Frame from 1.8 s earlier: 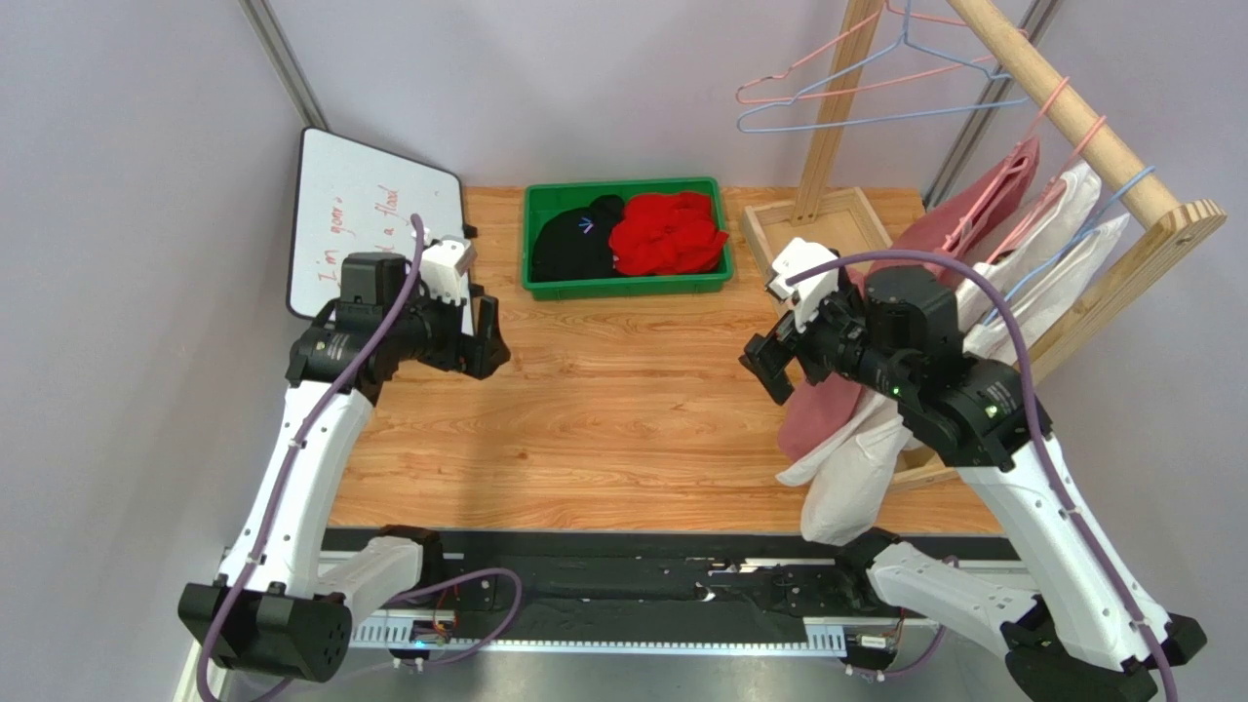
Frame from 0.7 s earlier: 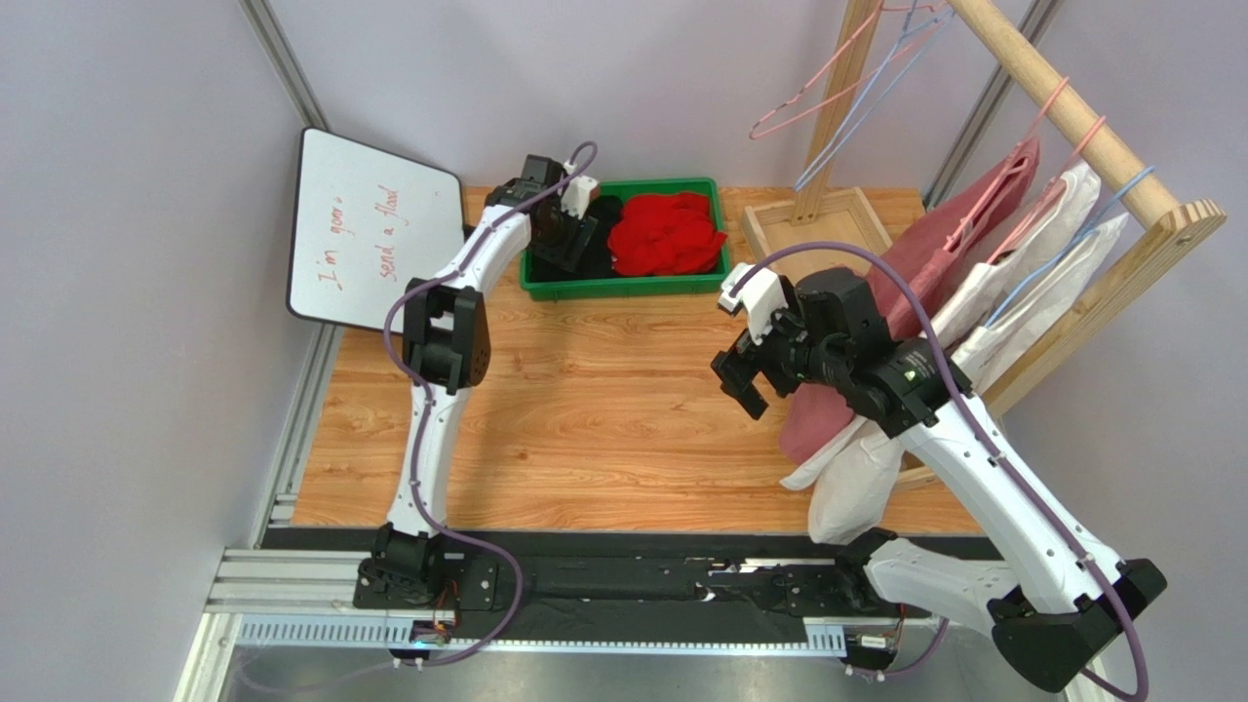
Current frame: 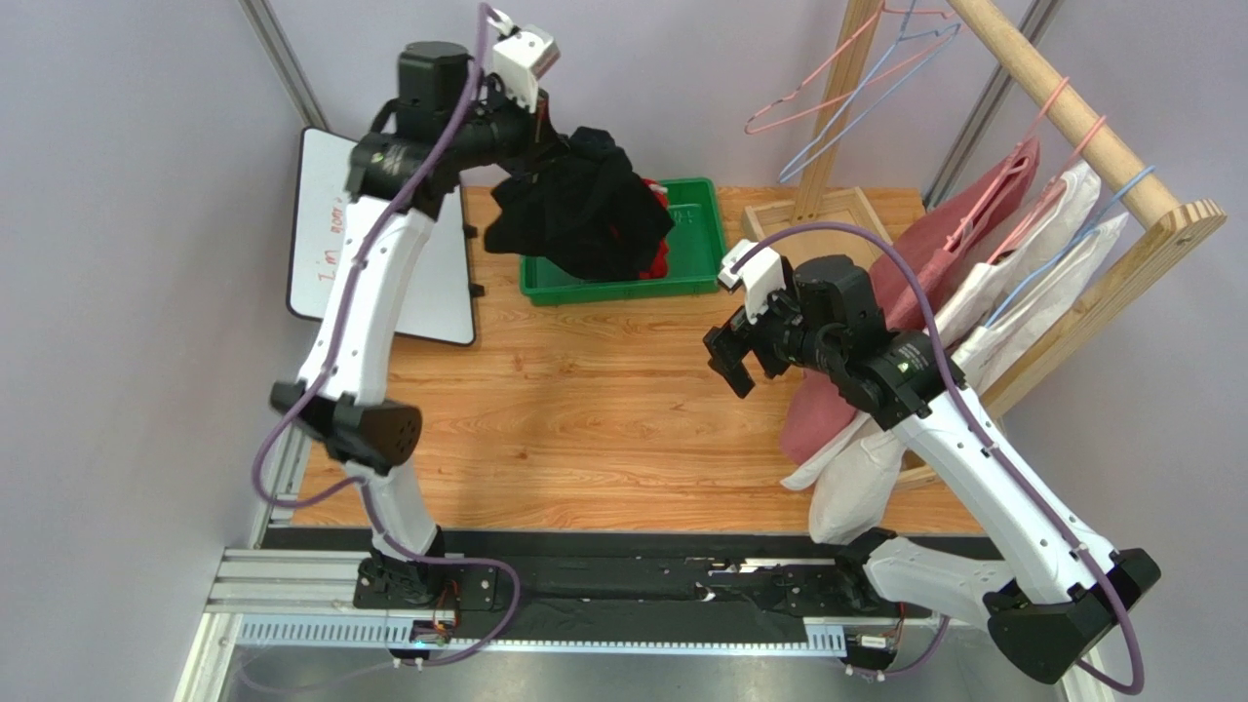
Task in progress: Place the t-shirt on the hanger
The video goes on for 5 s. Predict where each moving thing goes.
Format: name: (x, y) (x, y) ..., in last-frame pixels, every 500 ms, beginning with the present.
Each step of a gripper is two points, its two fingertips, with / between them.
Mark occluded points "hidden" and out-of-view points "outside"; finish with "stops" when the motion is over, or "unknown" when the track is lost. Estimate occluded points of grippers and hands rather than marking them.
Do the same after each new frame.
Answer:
black t-shirt: (583, 207) (575, 334) (574, 422) (585, 425) (585, 425) (583, 425) (584, 398) (593, 366) (567, 401) stops
red t-shirt: (628, 230) (614, 235) (603, 238) stops
robot's left gripper: (568, 147)/(568, 147) (560, 330)/(560, 330) (583, 319)/(583, 319) (495, 362)/(511, 380) (492, 439)/(499, 469) (497, 459)/(498, 478) (538, 380)/(538, 380) (540, 389)/(540, 399) (520, 382)/(524, 421) (508, 468)/(492, 505) (503, 479)/(485, 508)
robot's right gripper: (712, 363)/(755, 317) (702, 364)/(743, 319) (696, 393)/(729, 348) (699, 400)/(727, 355) (712, 459)/(726, 416) (708, 489)/(715, 457) (656, 297)/(656, 297) (541, 312)/(542, 308) (639, 408)/(654, 363) (659, 459)/(674, 424) (651, 440)/(670, 412)

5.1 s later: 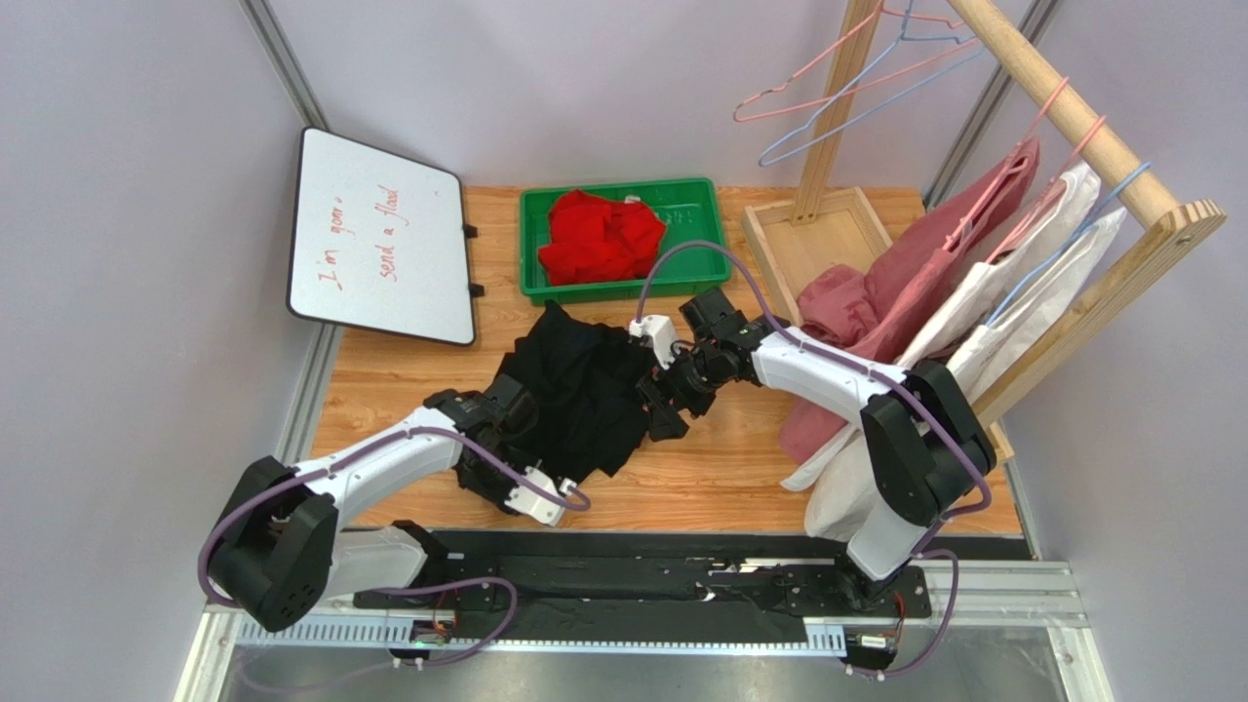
black t-shirt: (564, 402) (568, 371) (571, 358) (569, 357) (569, 348) (585, 300) (582, 362) (588, 413) (591, 425) stops
robot's left gripper: (502, 480)/(492, 496) (536, 284)/(536, 284) (527, 278)/(527, 278) (524, 276)/(524, 276) (495, 287)/(495, 287) (458, 187)/(458, 187) (467, 331)/(467, 331) (494, 420)/(494, 420) (487, 362)/(509, 389) (485, 272)/(518, 315) (485, 250)/(521, 291)
robot's right gripper: (653, 438)/(673, 410) (684, 397)/(710, 366) (655, 404)/(683, 382) (634, 412)/(651, 407) (657, 393)/(657, 393) (728, 226)/(728, 226) (775, 318)/(775, 318) (714, 417)/(715, 416) (705, 403)/(725, 355) (728, 255)/(791, 231) (808, 91)/(851, 119)

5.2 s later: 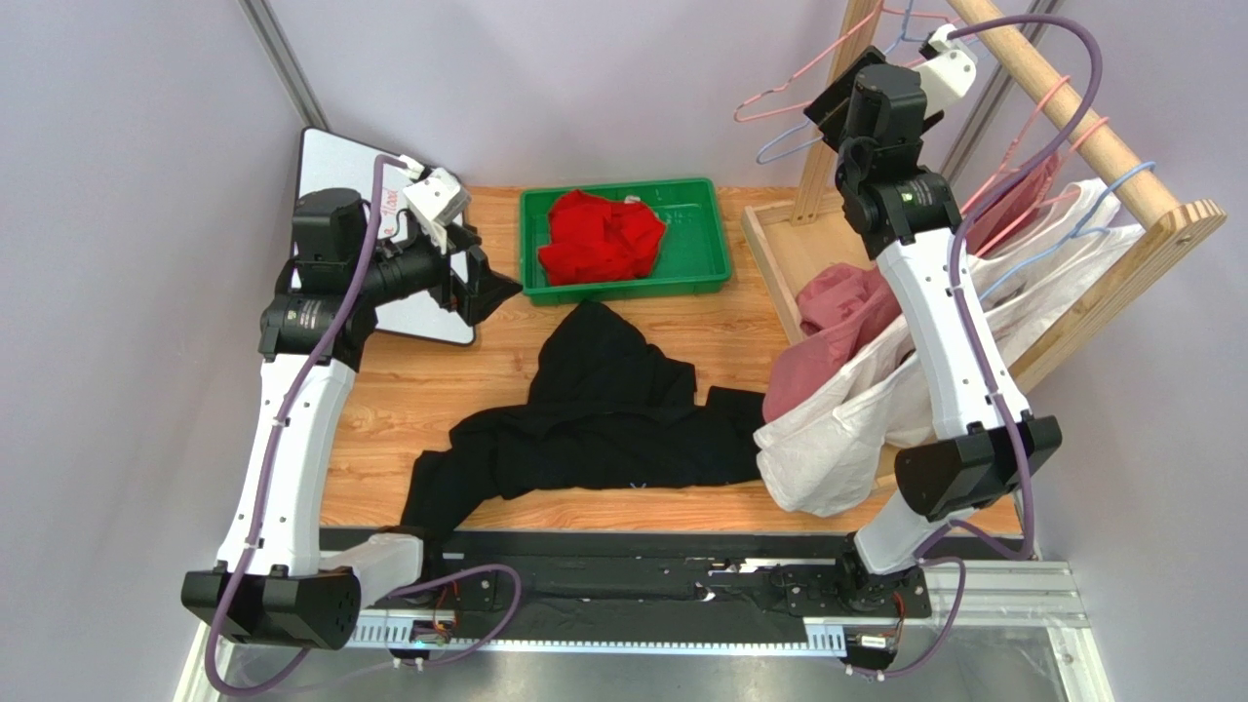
blue wire hanger: (887, 86) (899, 92) (887, 89) (830, 163) (698, 308) (610, 384) (611, 370) (627, 347) (630, 349) (637, 343) (667, 346)
robot's left gripper: (484, 242)/(522, 283) (485, 238)/(523, 274) (484, 227)/(523, 263) (487, 259)/(524, 298) (505, 290)/(529, 344) (561, 372)/(558, 422) (565, 390)/(565, 396) (585, 397)/(585, 401) (585, 399)/(586, 403) (583, 395)/(584, 402) (511, 342)/(533, 389)
robot's right gripper: (833, 92)/(867, 124) (839, 107)/(839, 107) (843, 91)/(843, 91) (773, 227)/(773, 227) (698, 382)/(698, 382) (671, 425)/(671, 425) (654, 390)/(663, 333) (641, 383)/(641, 312) (628, 380)/(626, 307) (619, 342)/(619, 342) (663, 344)/(663, 344)

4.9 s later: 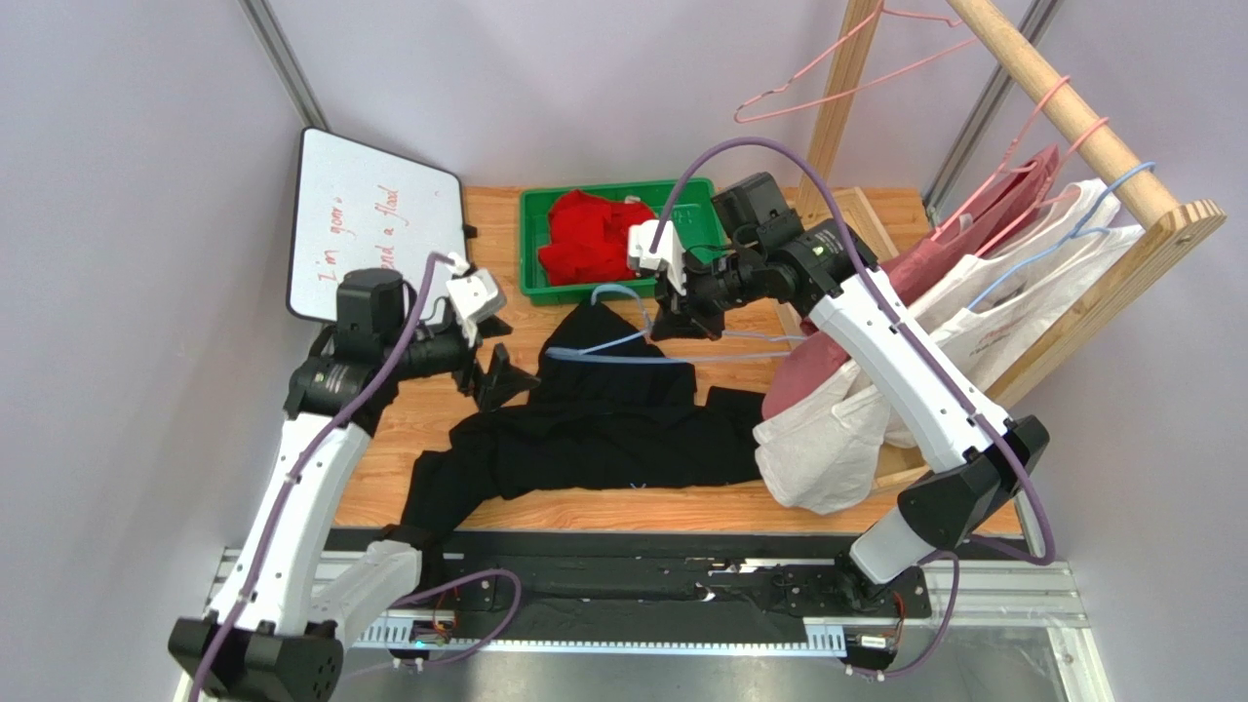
blue wire hanger: (663, 339) (693, 393) (679, 383) (669, 374) (665, 363) (674, 356) (666, 369) (644, 360) (618, 357) (617, 359) (625, 348)
robot's left gripper: (516, 334)/(541, 380) (521, 403)/(523, 444) (534, 421)/(532, 432) (538, 395)/(538, 395) (538, 394)/(538, 394) (537, 378)/(537, 378) (537, 382)/(537, 382) (536, 374)/(536, 374) (537, 366)/(537, 366) (536, 367)/(536, 367) (537, 353)/(537, 353)
robot's right gripper: (654, 333)/(654, 333) (685, 387)/(685, 387) (674, 378)/(674, 378) (662, 368)/(662, 368) (660, 353)/(660, 353) (671, 353)/(671, 353) (657, 356)/(657, 356) (627, 346)/(627, 346) (595, 338)/(595, 338) (603, 339)/(603, 339) (609, 326)/(609, 326)

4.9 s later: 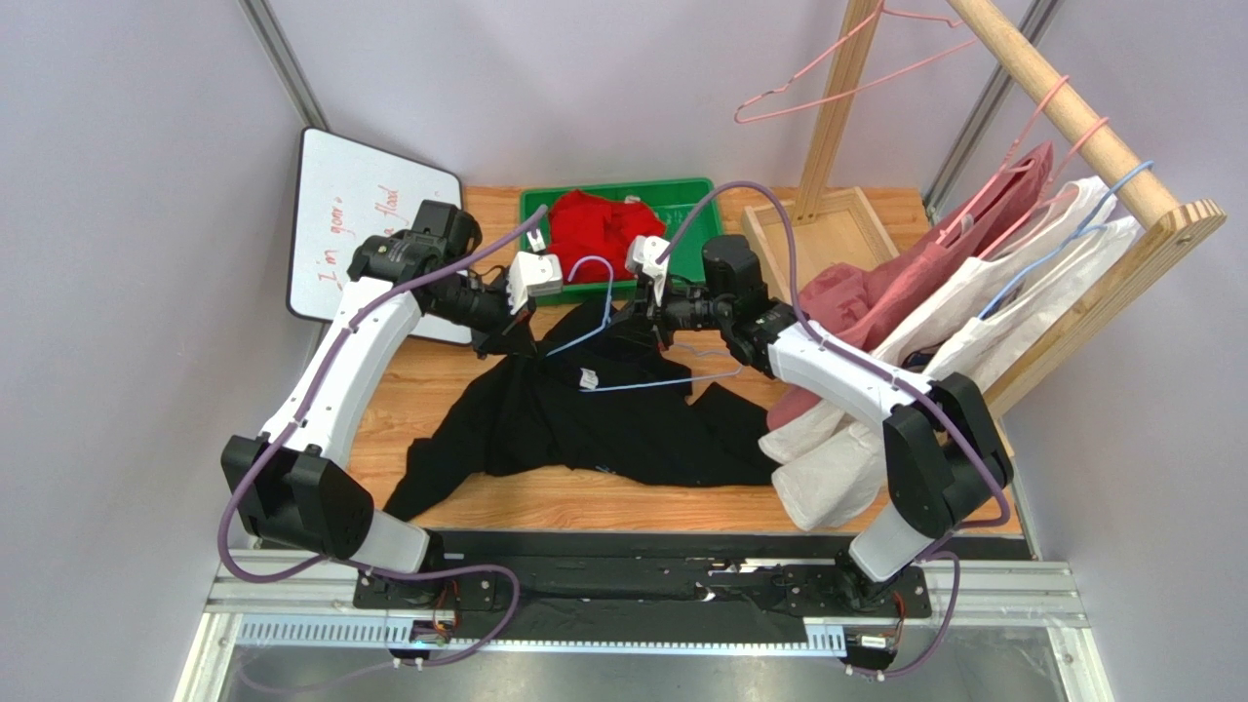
blue wire hanger: (624, 349) (630, 341) (610, 347) (604, 352) (597, 356) (594, 369) (591, 378) (581, 374) (567, 361) (576, 351) (594, 339)
robot's left gripper: (537, 353)/(537, 353) (538, 353)/(538, 353) (547, 347)/(547, 347) (519, 325)/(524, 359) (541, 347)/(542, 368) (546, 376)/(546, 376) (550, 379)/(550, 379) (543, 382)/(543, 382) (512, 372)/(512, 372) (522, 368)/(522, 368) (566, 344)/(566, 344)
robot's right gripper: (605, 327)/(605, 327) (624, 316)/(624, 316) (583, 328)/(583, 328) (577, 331)/(577, 331) (568, 334)/(568, 334) (587, 310)/(600, 272) (631, 376)/(655, 353) (634, 402)/(652, 389) (683, 372)/(683, 372) (679, 349)/(679, 349) (651, 354)/(661, 328)

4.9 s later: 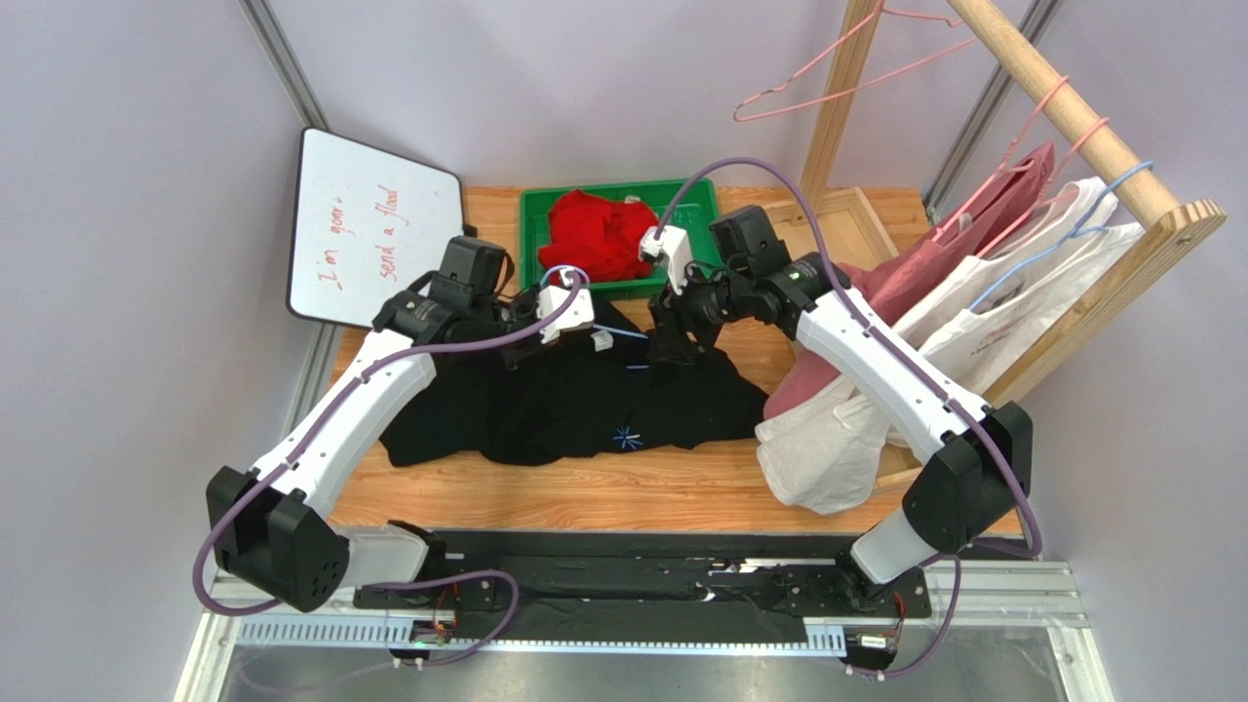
black t-shirt: (573, 396) (582, 392) (585, 392) (587, 393) (591, 385) (593, 385) (596, 387) (611, 389) (646, 364) (736, 334) (811, 295)
blue wire hanger: (591, 339) (602, 338) (612, 342) (631, 338) (633, 325) (619, 324) (609, 326) (608, 311) (680, 267) (806, 206) (922, 131)
robot's left gripper: (560, 344)/(560, 344) (580, 340)/(580, 340) (583, 344)/(583, 344) (542, 343)/(544, 355) (575, 290)/(583, 329) (622, 307)/(622, 307) (607, 308)/(607, 308) (622, 291)/(622, 291) (608, 221)/(629, 285) (574, 213)/(608, 274) (577, 215)/(611, 275)
robot's right gripper: (651, 356)/(663, 335) (636, 328)/(642, 304) (620, 340)/(620, 338) (656, 334)/(656, 334) (646, 320)/(646, 320) (644, 332)/(647, 327) (676, 391)/(684, 368) (670, 388)/(670, 388) (711, 342)/(711, 342) (802, 303)/(802, 303) (903, 188)/(903, 188)

